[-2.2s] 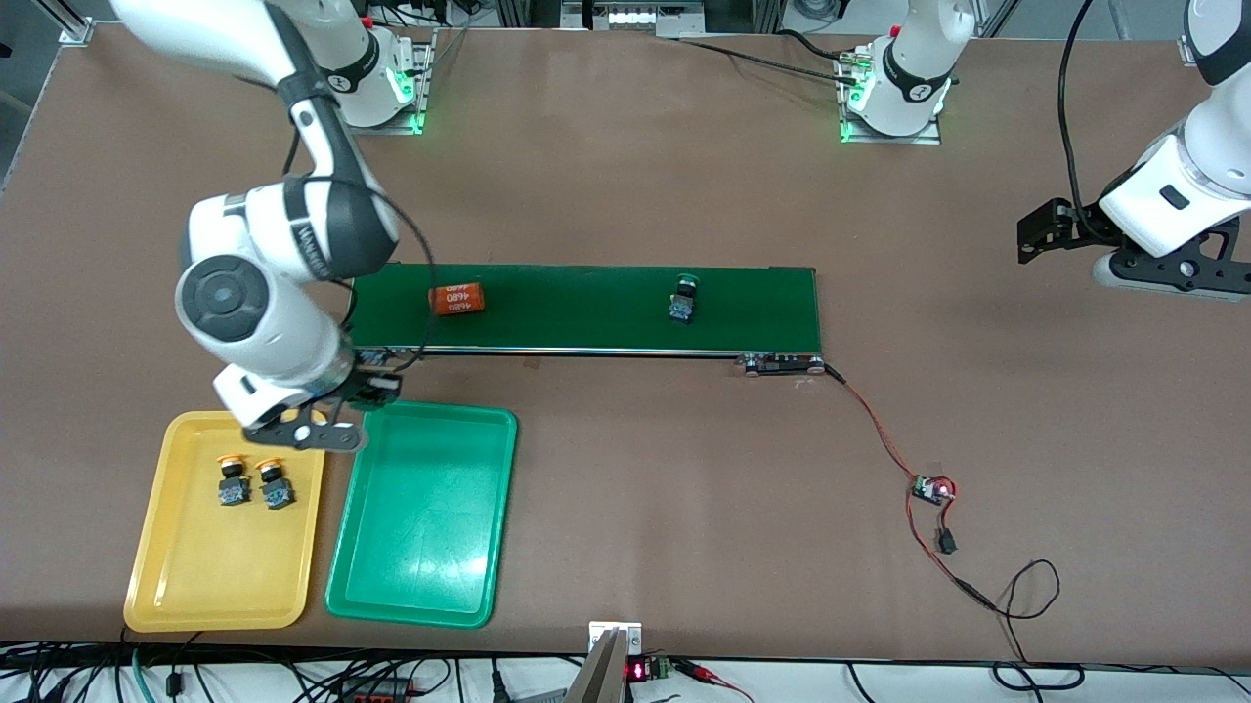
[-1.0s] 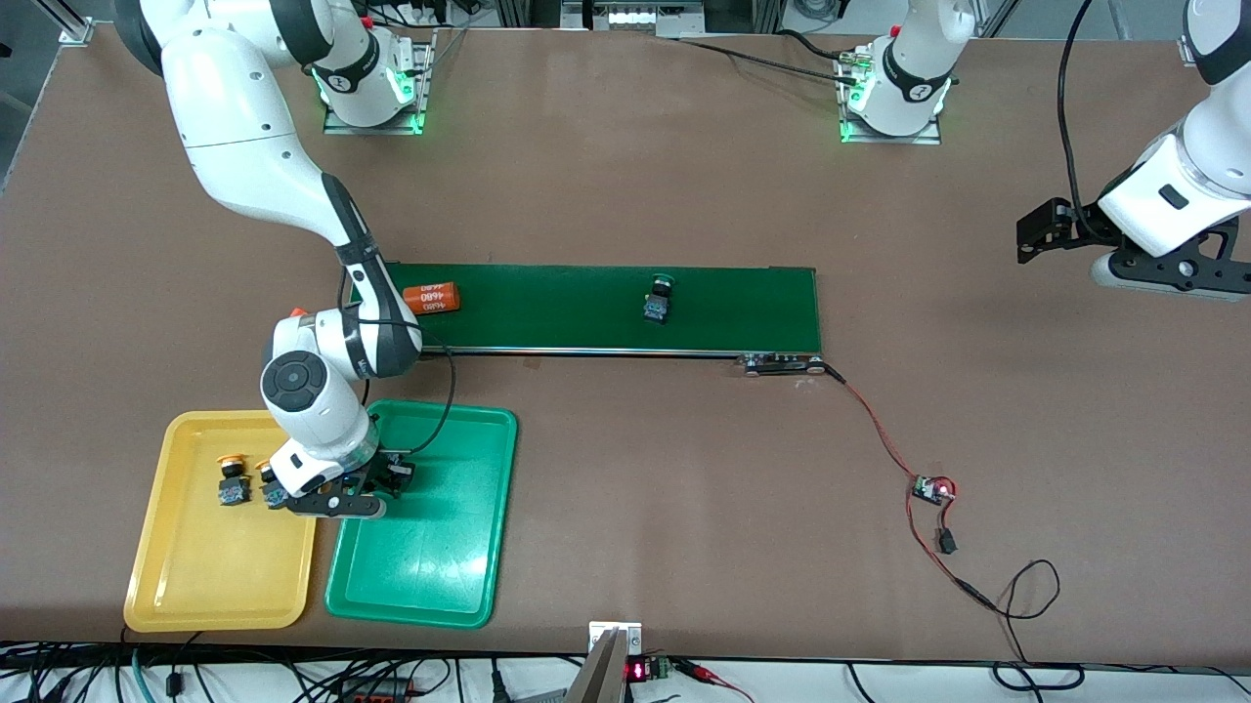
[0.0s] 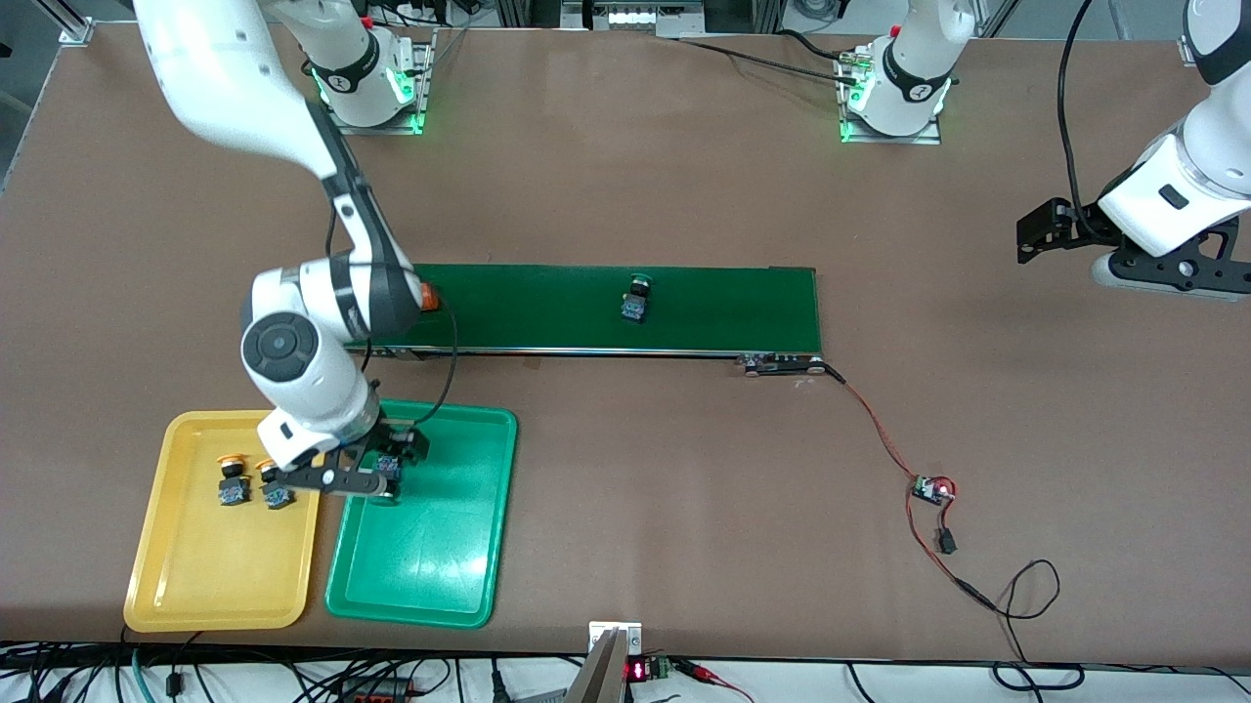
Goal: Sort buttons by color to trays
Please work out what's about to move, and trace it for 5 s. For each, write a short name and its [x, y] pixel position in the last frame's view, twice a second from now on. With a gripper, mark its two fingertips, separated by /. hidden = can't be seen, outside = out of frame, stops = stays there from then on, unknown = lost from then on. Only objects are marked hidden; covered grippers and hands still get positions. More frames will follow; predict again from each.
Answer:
green push button with black body: [635, 299] [624, 299] [614, 299] [603, 299] [590, 299] [580, 299] [570, 299] [560, 300] [550, 302] [537, 307] [492, 337]
orange cylinder: [410, 299] hidden [383, 299] [375, 297] [363, 295] [353, 291] [337, 288] [312, 290] [300, 294] stops
robot's right gripper: [356, 455]/[412, 461] [403, 363]/[460, 375] [472, 299]/[526, 317] [510, 276]/[564, 291] [518, 285]/[574, 292] [529, 291]/[585, 297] [529, 292]/[583, 299] [526, 293]/[579, 300] [523, 298]/[573, 306] [529, 308]/[551, 312] [501, 329]/[525, 331]

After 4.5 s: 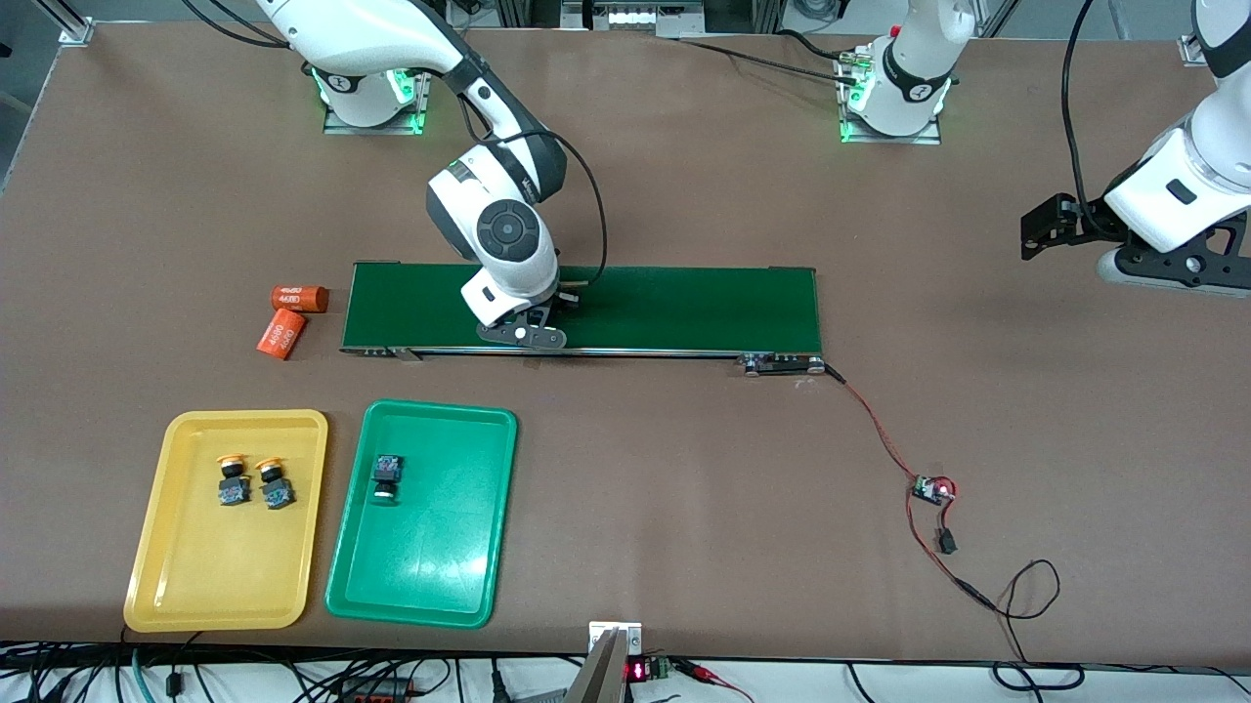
green push button with black body: [541, 305] [496, 334] [438, 385] [416, 447] [425, 471] [428, 483] stops
robot's right gripper: [529, 308]/[552, 311] [509, 324]/[532, 326] [425, 389]/[451, 390] [403, 474]/[429, 474] [414, 495]/[438, 494] [402, 498]/[449, 497] [373, 486]/[432, 486] [267, 422]/[337, 428] [128, 341]/[207, 347] [129, 321]/[199, 326] [153, 322]/[224, 325]

